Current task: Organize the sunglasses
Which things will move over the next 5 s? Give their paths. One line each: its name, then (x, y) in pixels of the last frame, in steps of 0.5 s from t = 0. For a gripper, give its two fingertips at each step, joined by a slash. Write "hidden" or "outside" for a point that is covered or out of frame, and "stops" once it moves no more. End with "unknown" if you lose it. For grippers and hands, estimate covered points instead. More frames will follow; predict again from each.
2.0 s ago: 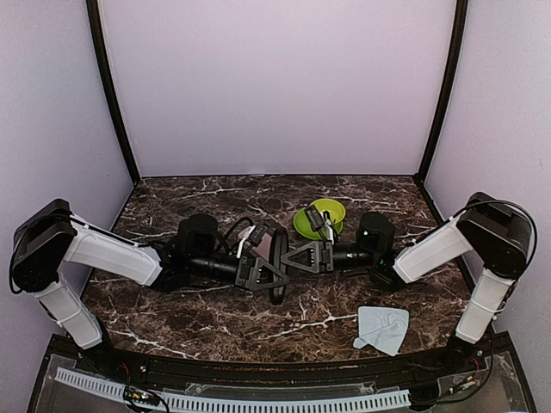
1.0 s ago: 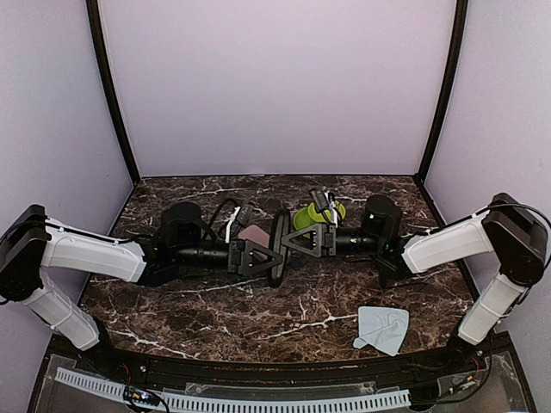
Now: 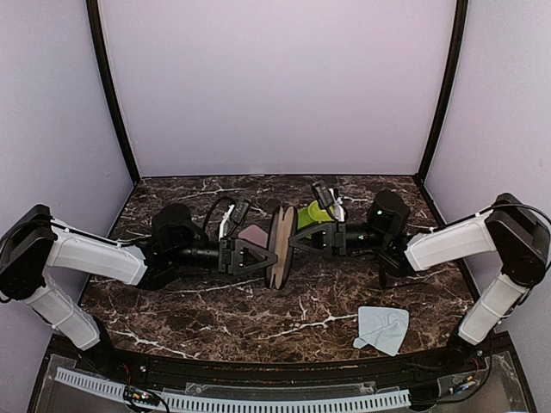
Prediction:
black glasses case with beige lining: (281, 247) (280, 249) (280, 250) (277, 251) (274, 249) (271, 249) (269, 251) (266, 253) (264, 256) (268, 262) (274, 266)
robot's left gripper: (276, 258)/(276, 260) (274, 260)/(275, 260) (273, 259)/(275, 260) (271, 262)/(271, 264) (268, 257)/(273, 260) (262, 256)/(274, 259) (260, 259)/(272, 262) (256, 260)/(270, 264) (252, 263)/(267, 267) (258, 264)/(270, 268) (261, 265)/(271, 271)
robot's right gripper: (290, 241)/(286, 239) (287, 243)/(286, 242) (288, 245)/(289, 243) (298, 234)/(307, 236) (304, 229)/(314, 230) (286, 232)/(298, 231) (279, 238)/(293, 237) (277, 240)/(291, 242) (279, 245)/(290, 248) (289, 256)/(301, 258) (310, 253)/(325, 254)

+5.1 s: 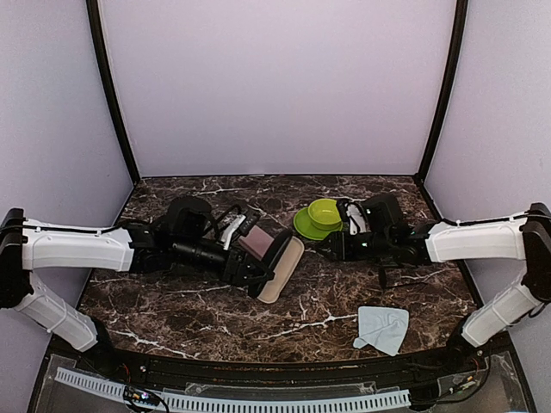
black glasses case with beige lining: (276, 267) (278, 283) (280, 295) (279, 295) (274, 292) (269, 289) (268, 288) (268, 288) (269, 287) (269, 284) (269, 280)
robot's left gripper: (263, 270)/(273, 276) (264, 284)/(270, 286) (268, 294)/(274, 292) (267, 295)/(274, 294) (261, 295)/(274, 296) (252, 285)/(269, 290) (257, 275)/(275, 293) (268, 297)/(277, 306) (265, 304)/(269, 309) (262, 294)/(265, 299) (263, 288)/(265, 295)
robot's right gripper: (317, 248)/(332, 248) (323, 260)/(338, 260) (322, 264)/(336, 263) (321, 264)/(335, 263) (321, 264)/(335, 264) (323, 266)/(338, 266) (329, 266)/(345, 265) (329, 268)/(345, 267) (326, 273)/(342, 272) stops

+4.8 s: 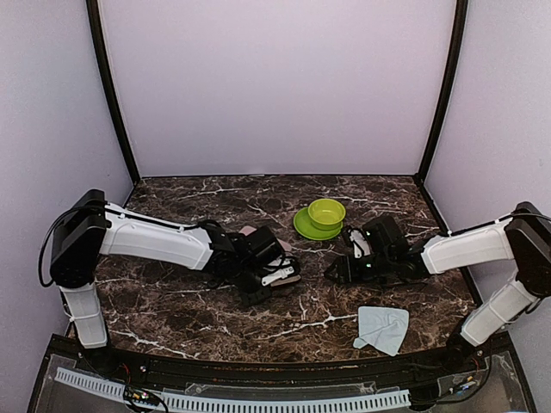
black glasses case with beige lining: (269, 281) (269, 279) (268, 278) (268, 276) (269, 279) (269, 276) (268, 271) (267, 266) (267, 263) stops
robot's left gripper: (262, 288)/(265, 295) (263, 285)/(267, 299) (261, 282)/(270, 306) (264, 283)/(270, 296) (268, 294)/(270, 301) (266, 291)/(267, 295) (261, 284)/(263, 289) (258, 276)/(260, 283) (256, 270)/(261, 287) (256, 248)/(268, 273) (264, 253)/(281, 275)
robot's right gripper: (325, 275)/(341, 274) (325, 274)/(340, 273) (324, 276)/(339, 275) (324, 276)/(339, 276) (323, 277)/(338, 276) (324, 278)/(338, 277) (323, 279)/(338, 278) (322, 278)/(337, 277) (322, 278)/(337, 278) (330, 276)/(345, 275) (353, 300)/(370, 299)

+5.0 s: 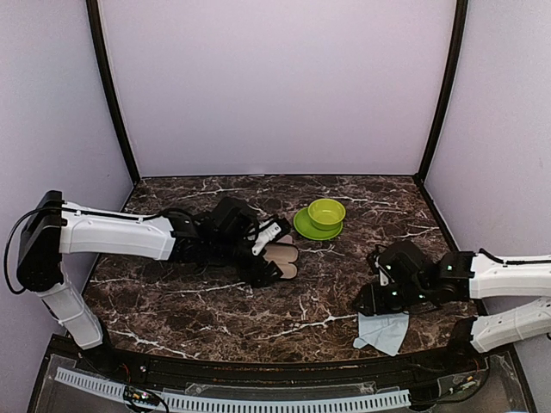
light blue cleaning cloth: (382, 330) (382, 330) (382, 330) (382, 330) (382, 330) (380, 328) (374, 327) (372, 326) (371, 326) (371, 325) (363, 324)
robot's left gripper: (264, 253)/(281, 274) (267, 258)/(285, 279) (268, 260)/(286, 281) (268, 261)/(286, 282) (269, 262)/(287, 284) (269, 261)/(288, 283) (266, 265)/(286, 287) (299, 280)/(315, 298) (344, 297)/(354, 310) (345, 305)/(351, 315) (335, 311)/(336, 312)
robot's right gripper: (354, 305)/(370, 304) (361, 331)/(379, 328) (358, 311)/(372, 308) (355, 309)/(366, 306) (357, 311)/(366, 309) (358, 309)/(361, 308) (346, 309)/(346, 309) (354, 291)/(363, 290) (381, 305)/(394, 306) (383, 304)/(392, 304) (375, 298)/(376, 298)

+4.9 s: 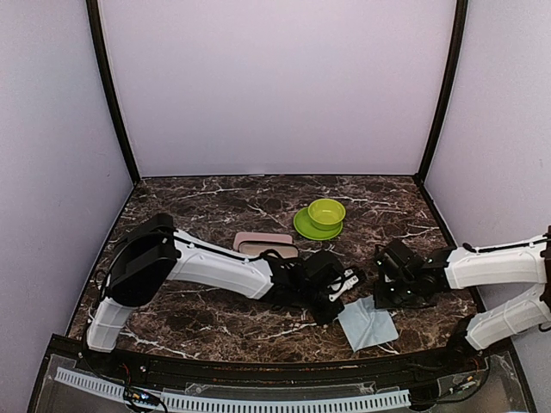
light blue cleaning cloth: (368, 324) (328, 324) (298, 326) stops
robot's left gripper: (339, 309)/(340, 312) (301, 322)/(302, 322) (264, 321)/(269, 328) (269, 301)/(282, 315) (273, 288)/(286, 300) (271, 288)/(284, 300) (273, 290)/(285, 302) (284, 290)/(292, 298) (283, 292)/(289, 299) (285, 296)/(288, 300) (286, 296)/(287, 297)
robot's right gripper: (378, 299)/(380, 299) (333, 292)/(334, 291) (288, 297)/(289, 297) (305, 289)/(314, 286) (327, 308)/(336, 304) (322, 310)/(327, 307) (325, 308)/(326, 308) stops

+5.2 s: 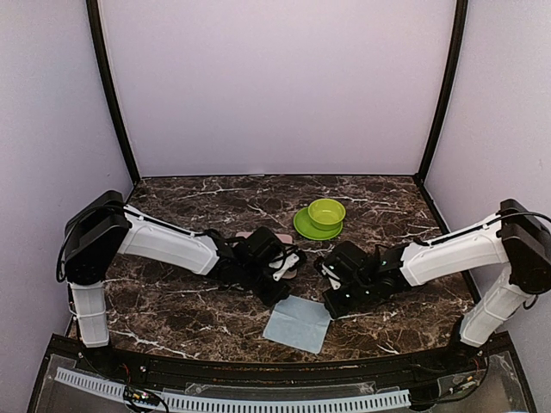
robot's left gripper: (286, 296)/(287, 297) (284, 295)/(284, 296) (279, 290)/(280, 291) (280, 300)/(281, 301) (282, 306)/(283, 306) (279, 313)/(280, 314) (281, 317)/(281, 318) (279, 318)/(279, 319) (279, 320)/(280, 321) (279, 320)/(282, 324) (276, 325)/(281, 331)
robot's right gripper: (327, 305)/(328, 304) (324, 293)/(324, 292) (319, 291)/(320, 291) (322, 294)/(323, 294) (323, 306)/(323, 306) (321, 315)/(321, 314) (322, 317)/(322, 316) (322, 321)/(323, 320) (322, 322)/(323, 322) (321, 327)/(323, 324) (320, 333)/(325, 329)

